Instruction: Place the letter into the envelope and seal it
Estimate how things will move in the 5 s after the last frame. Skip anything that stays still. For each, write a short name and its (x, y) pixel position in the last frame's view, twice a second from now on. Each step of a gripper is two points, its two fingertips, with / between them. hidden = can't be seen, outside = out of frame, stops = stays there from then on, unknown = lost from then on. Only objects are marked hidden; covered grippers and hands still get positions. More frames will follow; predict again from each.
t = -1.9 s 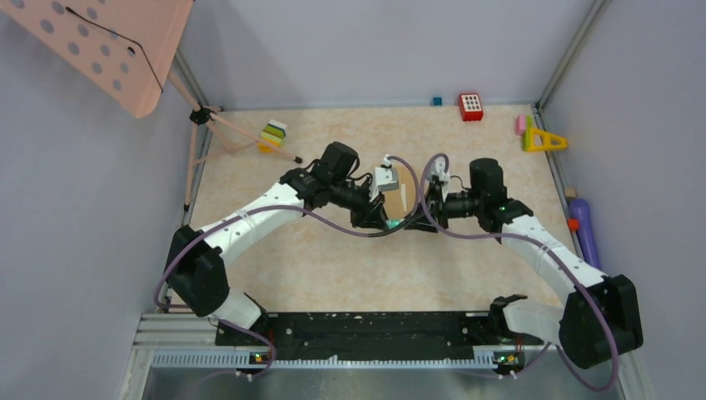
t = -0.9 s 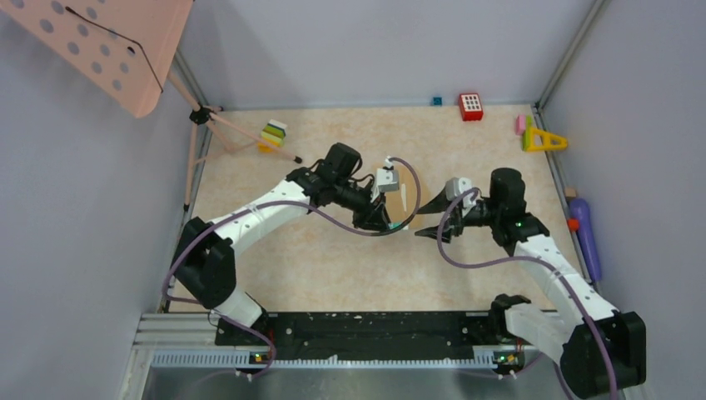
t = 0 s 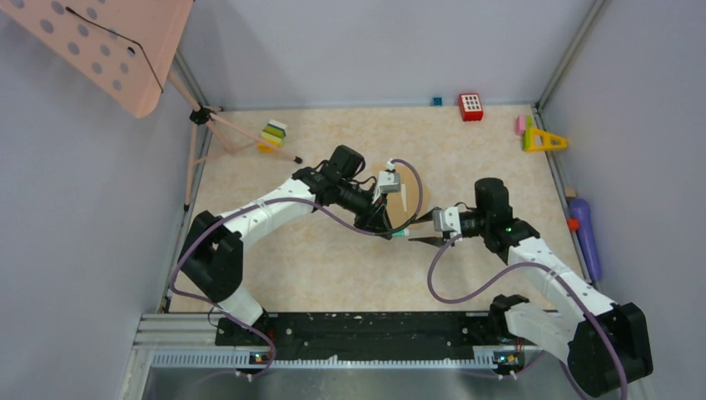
green and white glue stick: (396, 233) (396, 233) (396, 231) (395, 222) (393, 215) (393, 219) (395, 228) stops
robot's left gripper: (392, 232)/(392, 237) (392, 232)/(392, 237) (392, 233)/(392, 237) (388, 222)/(388, 226) (386, 213)/(387, 218) (389, 221)/(390, 225) (391, 227)/(391, 232) stops
robot's right gripper: (408, 237)/(406, 224) (408, 236)/(407, 227) (407, 235)/(406, 229) (404, 224)/(404, 219) (405, 215)/(405, 213) (416, 236)/(414, 212) (412, 232)/(410, 204) (403, 227)/(403, 214) (404, 233)/(403, 218) (403, 241)/(401, 223) (400, 237)/(398, 224)

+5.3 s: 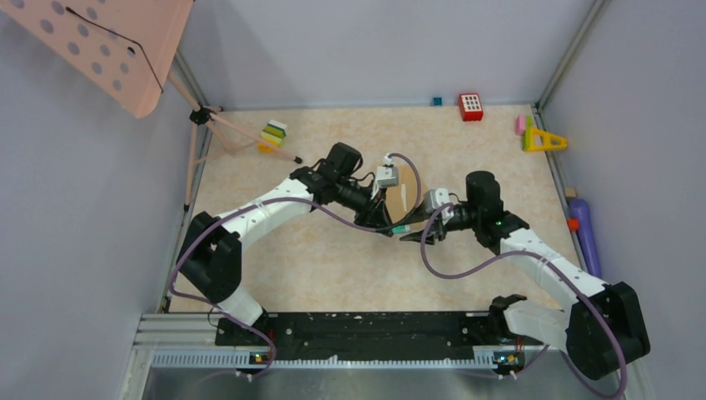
green and white glue stick: (398, 229) (398, 228) (398, 228) (400, 219) (410, 184) (406, 190) (405, 191) (405, 192) (404, 186) stops
robot's left gripper: (393, 229)/(393, 233) (393, 230)/(393, 234) (391, 221)/(392, 234) (367, 179)/(377, 197) (376, 190)/(379, 192) (382, 190)/(382, 190) (386, 188)/(386, 188) (386, 195)/(386, 195) stops
robot's right gripper: (399, 237)/(397, 225) (397, 233)/(396, 226) (398, 234)/(397, 228) (404, 222)/(405, 216) (409, 180)/(413, 177) (406, 196)/(410, 193) (405, 194)/(409, 192) (406, 196)/(410, 194) (406, 193)/(410, 191) (404, 190)/(408, 188) (403, 188)/(407, 186)

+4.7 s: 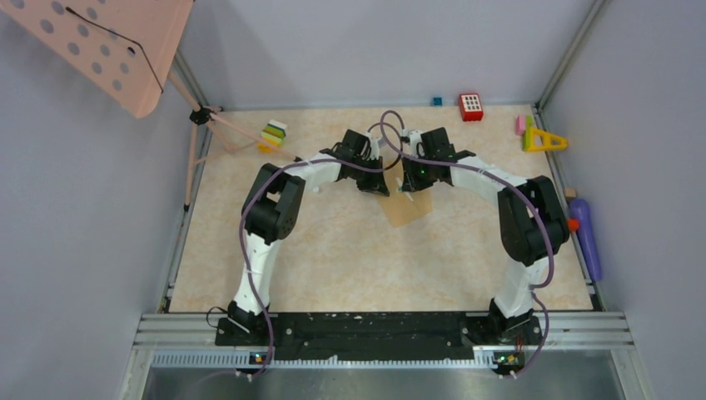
robot's left gripper: (388, 195)/(388, 195) (383, 192)/(391, 193) (371, 190)/(385, 194) (365, 172)/(377, 186) (369, 175)/(376, 192) (371, 174)/(376, 192) (378, 180)/(381, 193) (382, 186)/(383, 198) (383, 189)/(384, 201) stops
robot's right gripper: (403, 189)/(408, 187) (402, 188)/(406, 186) (401, 188)/(405, 186) (402, 186)/(406, 185) (412, 183)/(416, 182) (406, 175)/(409, 175) (407, 178)/(411, 179) (405, 182)/(409, 182) (401, 186)/(405, 186) stops

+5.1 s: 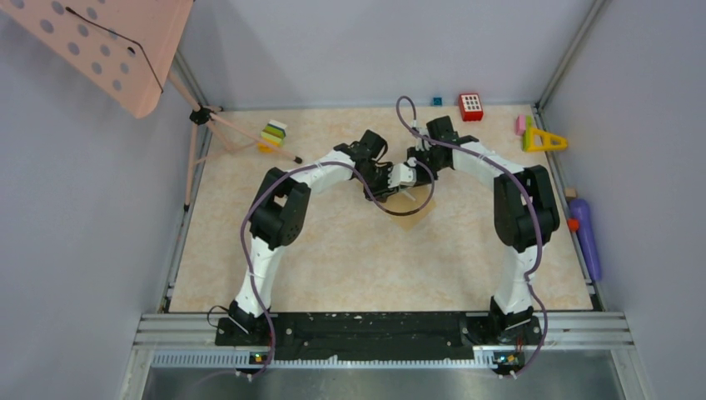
robot's left gripper: (385, 194)/(385, 203) (382, 191)/(383, 205) (372, 187)/(377, 198) stops

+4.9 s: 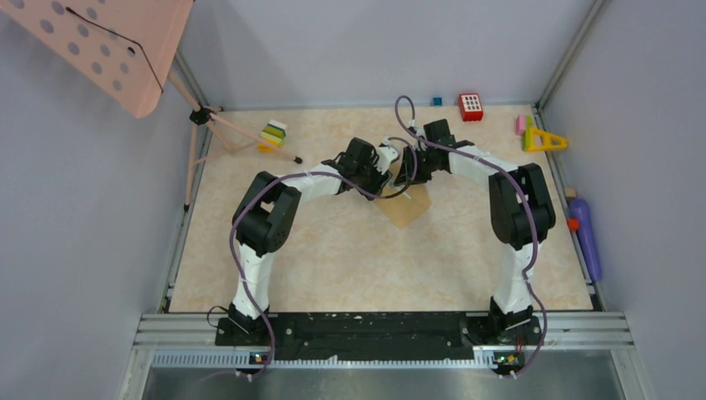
brown paper envelope: (400, 192) (400, 192) (400, 192) (398, 190) (391, 185) stops
robot's right gripper: (396, 184)/(400, 185) (392, 179)/(396, 179) (398, 187)/(402, 187) (400, 191)/(405, 191) (392, 184)/(396, 184) (393, 183)/(396, 183) (402, 182)/(406, 182) (409, 182)/(414, 182) (397, 186)/(400, 186) (396, 183)/(400, 183) (402, 181)/(407, 181)

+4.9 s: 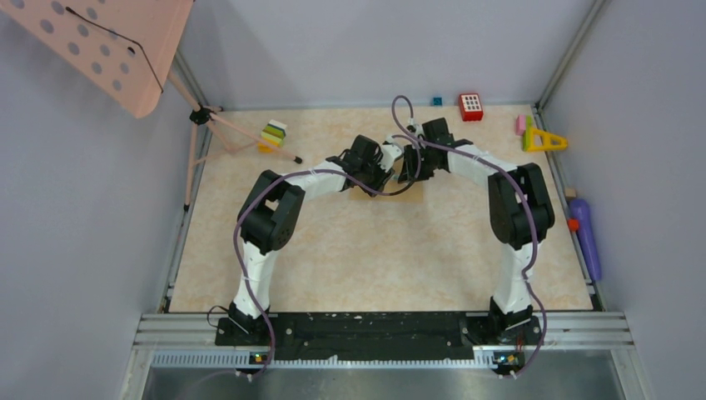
robot's left gripper: (373, 183)/(381, 191) (374, 184)/(381, 191) (374, 184)/(381, 191) (373, 184)/(380, 190) (373, 183)/(380, 190) (371, 182)/(380, 191) (350, 183)/(362, 191) (358, 187)/(366, 193) (358, 184)/(366, 189) stops
robot's right gripper: (401, 181)/(405, 181) (409, 180)/(414, 180) (395, 182)/(399, 181) (397, 183)/(401, 183) (398, 185)/(402, 185) (408, 186)/(412, 185) (408, 185)/(412, 185) (400, 170)/(404, 170) (393, 187)/(397, 189) (395, 187)/(399, 189) (397, 193)/(401, 195)

